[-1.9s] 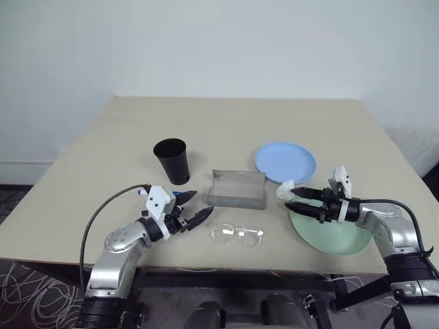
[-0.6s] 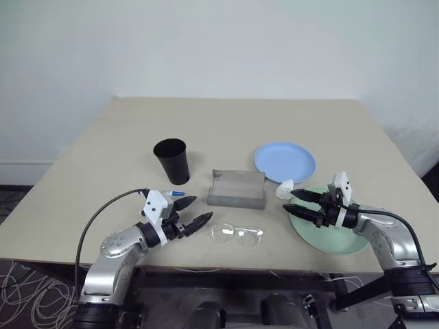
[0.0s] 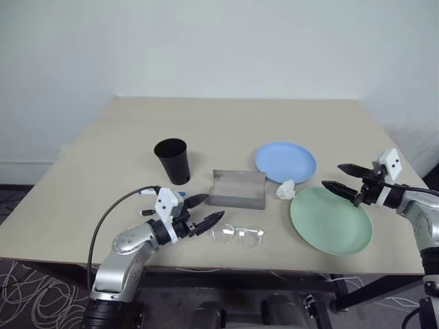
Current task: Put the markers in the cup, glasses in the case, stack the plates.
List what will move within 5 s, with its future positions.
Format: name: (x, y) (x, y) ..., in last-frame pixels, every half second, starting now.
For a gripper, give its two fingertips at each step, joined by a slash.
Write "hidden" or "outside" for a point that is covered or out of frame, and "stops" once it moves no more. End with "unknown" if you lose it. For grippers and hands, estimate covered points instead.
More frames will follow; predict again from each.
green plate: (331, 221) (331, 221) (331, 221) (329, 220) (323, 218) (303, 174) (288, 153) (289, 152) (287, 160) stops
left gripper: (209, 195)/(225, 211) (222, 194)/(237, 212) (224, 194)/(240, 212) (226, 195)/(240, 212) (226, 195)/(240, 213) (225, 193)/(240, 211) (225, 192)/(240, 210) stops
right gripper: (338, 166)/(322, 182) (350, 185)/(333, 195) (352, 196)/(337, 201) (349, 200)/(343, 201) (343, 193)/(339, 193) (327, 152)/(324, 152) (316, 138)/(312, 137) (316, 143)/(312, 143) (318, 142)/(310, 143) (305, 149)/(297, 155) (296, 164)/(289, 173)

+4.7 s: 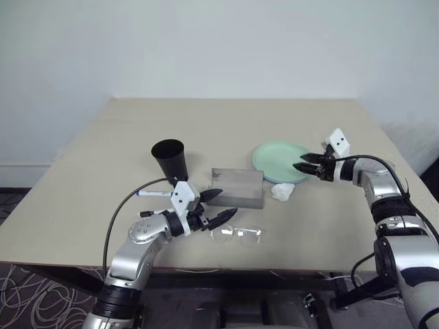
crumpled white tissue: (283, 192) (284, 193) (284, 194) (285, 188) (292, 157) (291, 158) (288, 164) (285, 169) stops
clear eyeglasses: (237, 235) (237, 235) (237, 235) (237, 235) (237, 235) (237, 235) (237, 235) (237, 235) (238, 232) (239, 230) (242, 226)
left gripper: (223, 190)/(238, 208) (223, 190)/(238, 208) (223, 190)/(238, 208) (224, 189)/(238, 208) (224, 189)/(238, 208) (228, 194)/(238, 214) (234, 201)/(238, 223) (241, 209)/(238, 233) (243, 220)/(240, 234) (244, 223)/(241, 231) (244, 220)/(243, 224)
right gripper: (300, 156)/(292, 164) (294, 170)/(287, 178) (288, 184)/(282, 191) (285, 187)/(281, 192) (290, 156)/(285, 160) (291, 157)/(282, 168) (284, 168)/(277, 184) (278, 179)/(272, 201) (278, 184)/(271, 207) stops

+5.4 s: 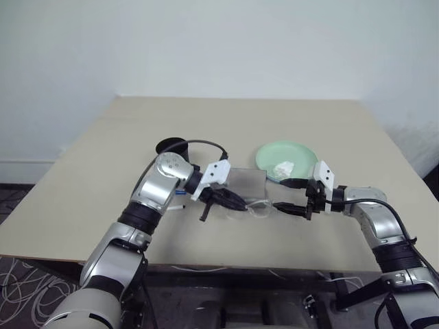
clear eyeglasses: (248, 209) (237, 176) (237, 189) (237, 191) (237, 191) (237, 191) (237, 191) (237, 191) hidden hidden hidden
left gripper: (248, 205)/(247, 209) (237, 173)/(236, 178) (237, 187)/(237, 191) (238, 186)/(238, 192) (239, 173)/(239, 181) (239, 151)/(240, 156) (238, 164)/(238, 168) (232, 168)/(232, 171) (220, 177)/(220, 181) (197, 192)/(197, 196) (173, 199)/(174, 208)
right gripper: (279, 182)/(272, 204) (278, 182)/(271, 204) (277, 184)/(270, 207) (276, 185)/(268, 207) (275, 185)/(267, 208) (274, 181)/(266, 205) (273, 170)/(264, 196) (274, 171)/(265, 197) (270, 171)/(262, 198) stops

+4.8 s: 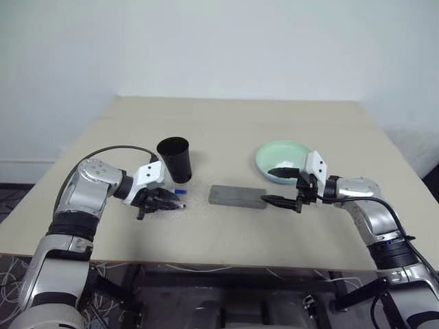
black-capped marker: (163, 210) (163, 210) (163, 210) (165, 211) (183, 193) (187, 138) (171, 111) (174, 144) hidden hidden (180, 163)
left gripper: (180, 199)/(182, 206) (163, 199)/(163, 210) (164, 203)/(163, 214) (164, 206)/(164, 213) (180, 192)/(180, 197) (184, 140)/(187, 143) (169, 113)/(175, 114) (167, 120)/(181, 125) (162, 114)/(183, 124) (152, 136)/(165, 152) (145, 177)/(147, 199)

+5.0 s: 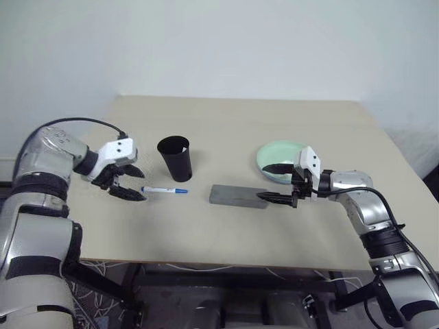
blue-capped marker: (163, 192) (163, 192) (162, 193) (162, 196) (158, 203) (168, 202) (194, 149) (180, 105) (170, 117) (175, 153) (176, 159)
left gripper: (145, 177)/(147, 199) (156, 179)/(160, 200) (164, 185)/(168, 204) (166, 191)/(170, 211) (164, 199)/(167, 212) (173, 197)/(175, 203) (196, 143)/(199, 148) (178, 100)/(185, 103) (167, 113)/(174, 115) (168, 123)/(183, 127) (167, 112)/(186, 122)

